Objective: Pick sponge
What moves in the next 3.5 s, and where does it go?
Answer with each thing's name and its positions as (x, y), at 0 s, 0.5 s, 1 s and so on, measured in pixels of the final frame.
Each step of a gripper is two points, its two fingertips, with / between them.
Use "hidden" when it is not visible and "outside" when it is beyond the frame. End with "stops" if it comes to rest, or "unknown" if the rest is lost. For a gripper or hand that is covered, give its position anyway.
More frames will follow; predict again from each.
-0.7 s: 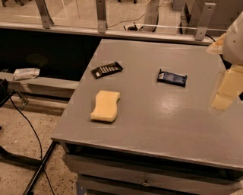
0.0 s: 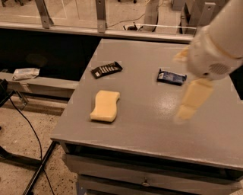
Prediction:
robot gripper with yellow fingers: (180, 121)/(174, 60) (144, 130)/(138, 71) (107, 139)/(102, 81) (108, 133)/(106, 80) (109, 128)/(112, 82) (107, 125)/(110, 86) (105, 123)/(109, 90) (104, 121)/(107, 93)

